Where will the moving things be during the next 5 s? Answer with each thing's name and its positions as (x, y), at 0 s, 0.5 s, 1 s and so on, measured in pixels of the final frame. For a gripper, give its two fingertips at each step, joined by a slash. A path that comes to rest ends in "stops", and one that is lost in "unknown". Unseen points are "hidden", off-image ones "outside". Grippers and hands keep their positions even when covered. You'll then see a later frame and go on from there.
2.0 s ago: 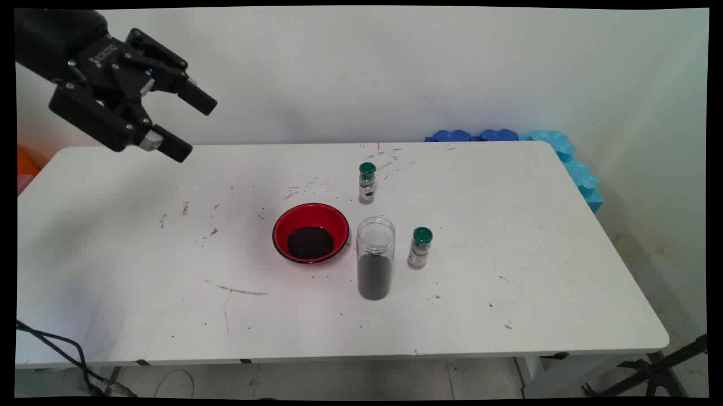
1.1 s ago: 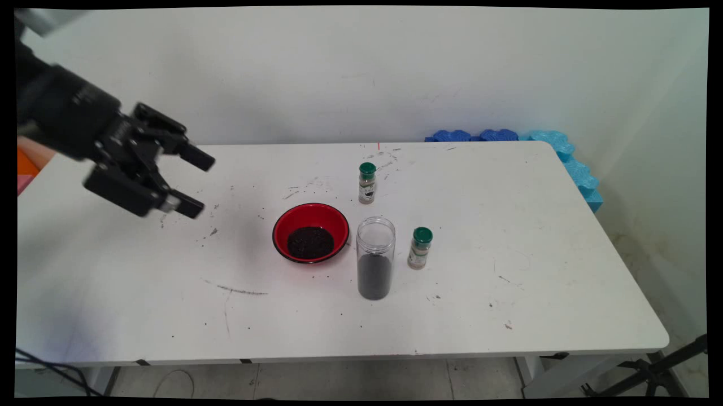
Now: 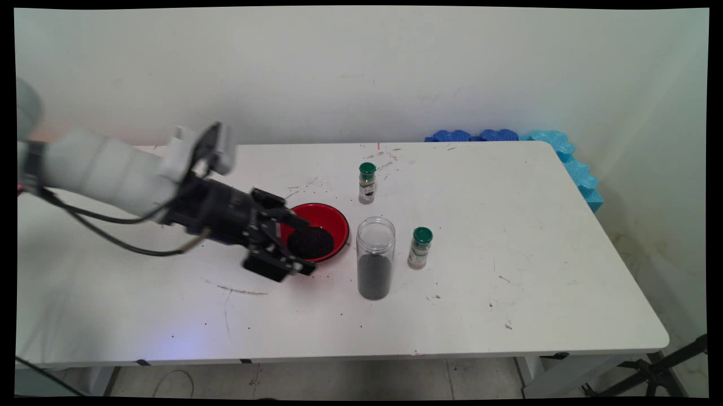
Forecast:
clear jar with dark grains: (375, 258) (375, 258) (375, 258) (376, 258) (377, 257) (377, 257) (375, 258) (348, 240) (317, 210) (306, 203) (294, 196)
black robot gripper: (313, 270)/(307, 224) (355, 271)/(343, 231) (372, 274)/(361, 236) (378, 273)/(369, 237) (384, 273)/(375, 239) (388, 272)/(379, 241) (384, 275)/(378, 245) (356, 260)/(355, 228) (323, 231)/(328, 198) (313, 222)/(315, 192) (303, 213)/(303, 186)

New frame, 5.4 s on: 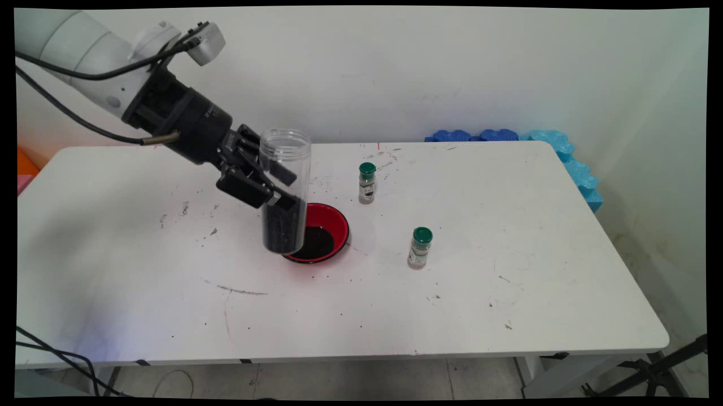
clear jar with dark grains: (285, 191) (283, 204) (281, 218) (284, 229) (295, 234) (307, 240) (318, 238) (329, 228) (339, 216) (348, 201) (354, 188)
black robot gripper: (295, 206)/(294, 180) (295, 213)/(294, 194) (296, 219)/(295, 208) (299, 223)/(295, 220) (308, 221)/(296, 229) (318, 219)/(297, 237) (327, 213)/(301, 238) (337, 203)/(308, 232) (342, 192)/(319, 228) (348, 180)/(331, 219) (351, 171)/(339, 211)

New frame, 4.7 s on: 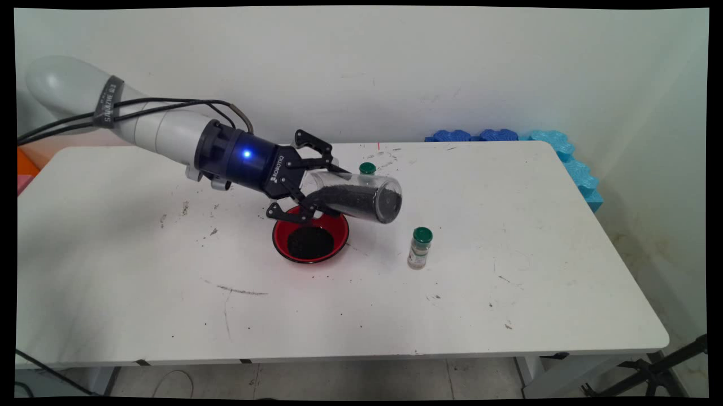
clear jar with dark grains: (351, 195) (354, 185) (351, 188) (346, 202) (341, 214) (337, 217) (342, 204) (347, 190) (352, 178) (357, 168) (361, 162)
black robot gripper: (350, 176)/(336, 215) (351, 169)/(340, 209) (351, 170)/(339, 210) (349, 179)/(329, 218) (346, 190)/(322, 223) (345, 198)/(322, 218) (351, 191)/(336, 202) (357, 184)/(349, 186) (363, 179)/(360, 170) (367, 177)/(364, 159) (372, 178)/(372, 152)

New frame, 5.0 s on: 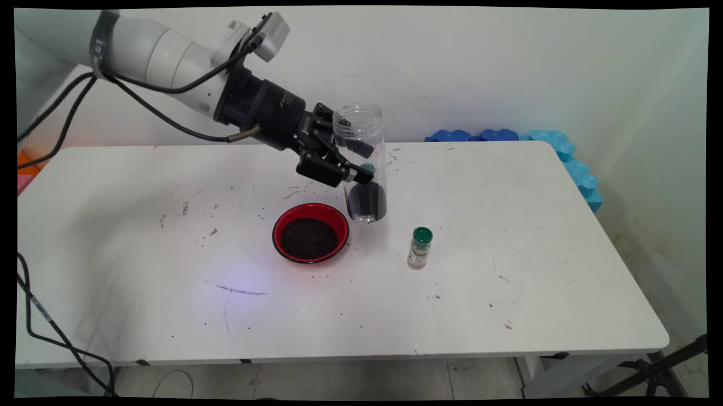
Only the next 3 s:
clear jar with dark grains: (361, 162) (364, 165) (364, 168) (358, 196) (359, 229) (363, 250) (368, 262)
black robot gripper: (372, 178)/(372, 152) (373, 182)/(376, 152) (372, 188)/(376, 156) (367, 216)/(371, 185) (367, 249)/(369, 218) (370, 269)/(372, 236) (375, 279)/(376, 245)

